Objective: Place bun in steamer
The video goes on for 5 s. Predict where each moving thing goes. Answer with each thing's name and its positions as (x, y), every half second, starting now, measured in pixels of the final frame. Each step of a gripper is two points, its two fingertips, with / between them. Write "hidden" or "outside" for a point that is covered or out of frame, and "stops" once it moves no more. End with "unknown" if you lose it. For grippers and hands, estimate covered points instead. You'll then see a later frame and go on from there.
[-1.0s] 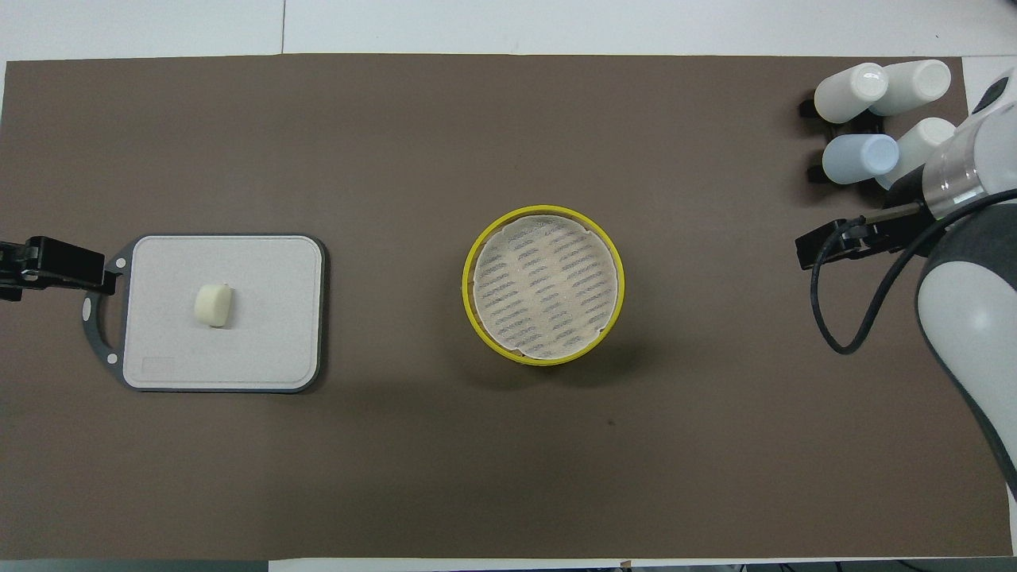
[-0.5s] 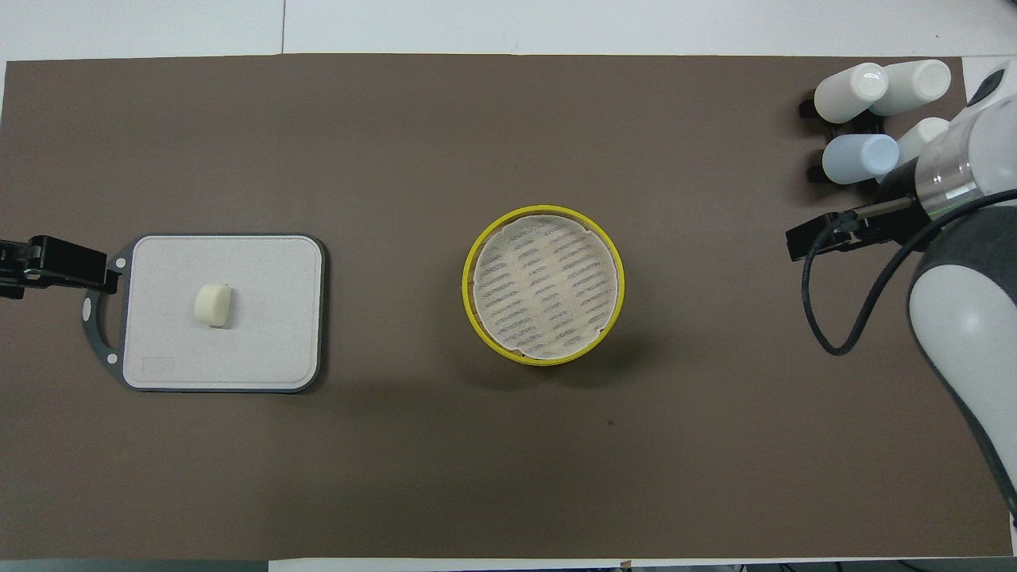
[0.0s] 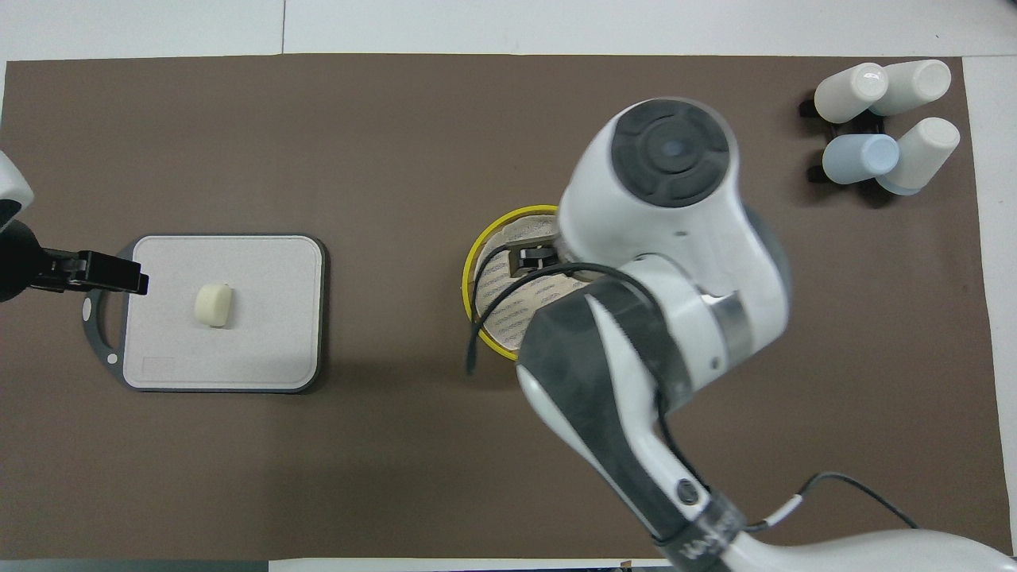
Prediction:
small white bun: (213, 305) (213, 305) (213, 305) (213, 305) (245, 285) (331, 232) hidden hidden (545, 288) hidden hidden
yellow-rimmed steamer lid: (543, 284) (543, 284) (543, 284) (585, 261) (747, 194) (851, 196) (853, 197) (850, 197) (806, 197) (619, 232) (562, 269)
robot's left gripper: (138, 283)/(59, 282) (207, 311)/(148, 304) (227, 306)/(173, 298) (227, 305)/(193, 299) (225, 295)/(203, 293) (413, 221)/(388, 228) (561, 289)/(540, 294) (562, 280)/(525, 291) (456, 247)/(390, 267) (156, 242)/(75, 253) (114, 269)/(30, 275)
robot's right gripper: (604, 264)/(533, 271) (492, 275)/(431, 280) (482, 273)/(452, 275) (482, 272)/(475, 272) (720, 212)/(713, 214) (770, 236)/(764, 239) (776, 235)/(770, 238) (775, 235)/(769, 238) (733, 223)/(726, 226) (528, 264)/(521, 265) (489, 279)/(482, 280)

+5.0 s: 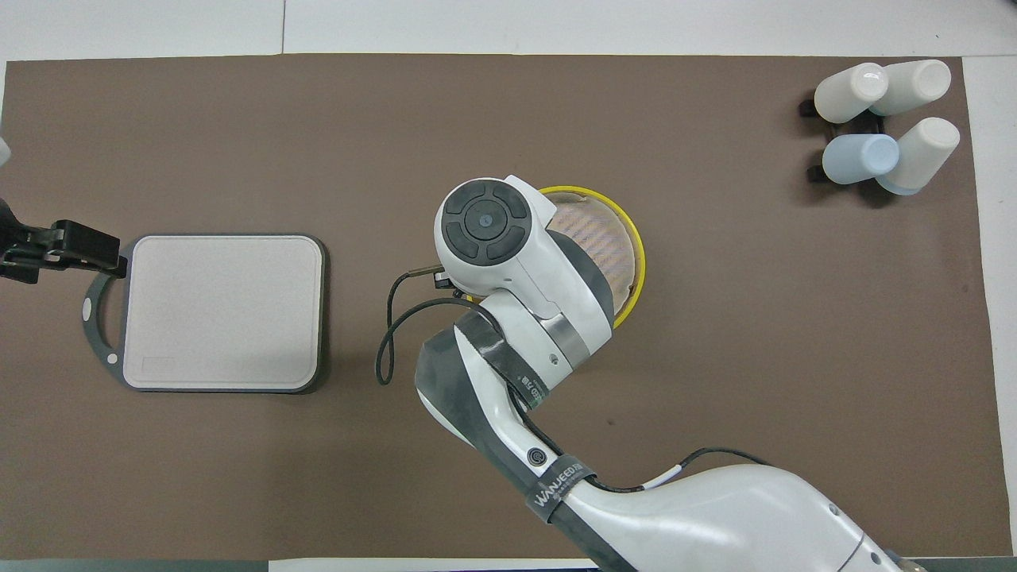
yellow-rimmed steamer lid: (563, 268) (549, 280) stops
robot's left gripper: (116, 267)/(32, 273) (97, 287)/(9, 291) (100, 289)/(11, 291) (100, 287)/(11, 289) (98, 281)/(9, 283) (102, 280)/(13, 282) stops
robot's right gripper: (489, 279)/(483, 280) (471, 288)/(465, 288) (469, 289)/(463, 289) (483, 284)/(453, 285) (667, 228)/(594, 233) (832, 262)/(752, 274) (859, 260)/(780, 274) (892, 253)/(809, 266) (938, 250)/(854, 260) (960, 251)/(876, 257) (969, 245)/(884, 250)

